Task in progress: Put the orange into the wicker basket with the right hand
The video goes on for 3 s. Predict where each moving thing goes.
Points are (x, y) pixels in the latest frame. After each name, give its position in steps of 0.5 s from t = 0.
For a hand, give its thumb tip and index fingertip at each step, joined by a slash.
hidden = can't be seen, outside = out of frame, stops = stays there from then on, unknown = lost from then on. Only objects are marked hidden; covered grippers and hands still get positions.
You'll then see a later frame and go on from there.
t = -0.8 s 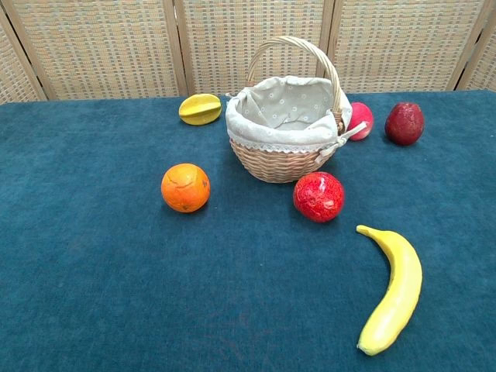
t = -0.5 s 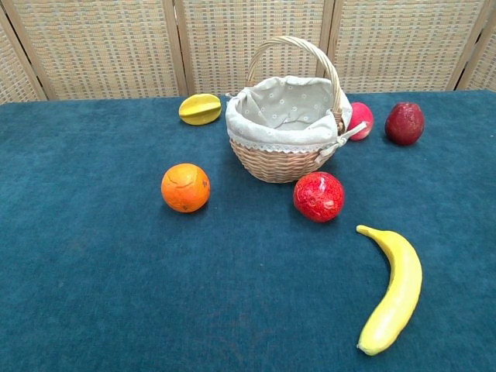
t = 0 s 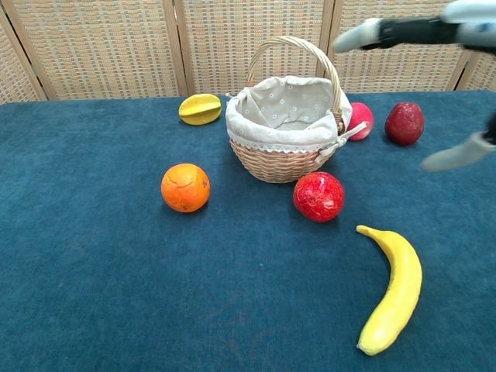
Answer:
orange: (185, 188) (185, 188) (185, 188) (179, 149) (217, 95) (277, 71) (270, 105)
five-fingered robot hand: (424, 165)/(336, 47) (171, 204)/(91, 128) (174, 219)/(119, 161) (179, 177)/(138, 133) (222, 121)/(192, 84) (284, 83)/(248, 35) (287, 97)/(237, 33)

